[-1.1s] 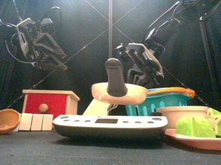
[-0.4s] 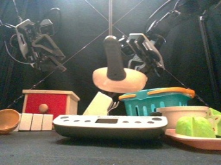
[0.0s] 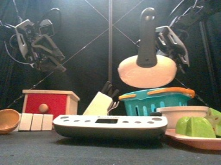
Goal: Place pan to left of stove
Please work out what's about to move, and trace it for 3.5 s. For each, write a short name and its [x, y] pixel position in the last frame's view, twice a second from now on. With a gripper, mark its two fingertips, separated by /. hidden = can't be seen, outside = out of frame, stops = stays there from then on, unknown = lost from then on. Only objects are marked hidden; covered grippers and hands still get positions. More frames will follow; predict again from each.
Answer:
cream pan with dark handle: [147, 65] [139, 58] [75, 54] [52, 79] [28, 104] [14, 120] [13, 122] [12, 124]
robot's left gripper: [66, 69]/[63, 55] [65, 72]/[63, 58] [63, 68]/[63, 55] [55, 73]/[56, 61] [55, 73]/[55, 62] [54, 74]/[55, 62] [54, 73]/[54, 61] [29, 76]/[19, 61]
robot's right gripper: [151, 80]/[152, 81] [147, 76]/[148, 78] [96, 75]/[98, 77] [50, 89]/[52, 91] [47, 105]/[50, 106] [40, 103]/[58, 110] [50, 79]/[66, 89] [75, 65]/[86, 78]

